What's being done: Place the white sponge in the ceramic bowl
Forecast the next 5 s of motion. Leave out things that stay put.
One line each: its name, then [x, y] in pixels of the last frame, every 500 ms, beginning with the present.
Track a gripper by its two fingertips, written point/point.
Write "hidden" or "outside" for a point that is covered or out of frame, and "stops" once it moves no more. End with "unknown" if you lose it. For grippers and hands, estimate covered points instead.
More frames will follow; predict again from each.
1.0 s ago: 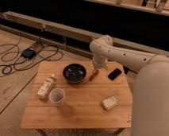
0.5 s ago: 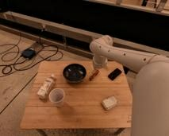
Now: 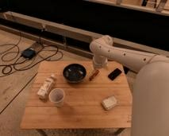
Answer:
robot's right gripper: [106, 73]/[90, 78] [106, 73]/[90, 78] [106, 73]/[90, 78] [106, 73]/[90, 78] [106, 73]/[90, 78] [106, 73]/[90, 78] [106, 73]/[90, 78] [106, 73]/[90, 78] [108, 76]/[92, 81] [114, 88]/[97, 92] [117, 97]/[99, 99]

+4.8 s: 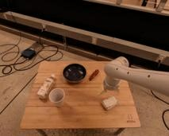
white sponge: [110, 103] [110, 103] [110, 103] [110, 103] [110, 103] [109, 103] [105, 101] [101, 97] [96, 89] [89, 80] [81, 73]
robot's right gripper: [116, 95]/[98, 97] [117, 99]/[99, 100] [117, 101]/[99, 100] [118, 103]/[100, 102] [118, 104]/[101, 103] [113, 104]/[105, 104] [108, 101]/[107, 101] [106, 96]/[105, 96] [102, 86]/[101, 86] [95, 75]/[94, 75] [86, 71]/[85, 71]

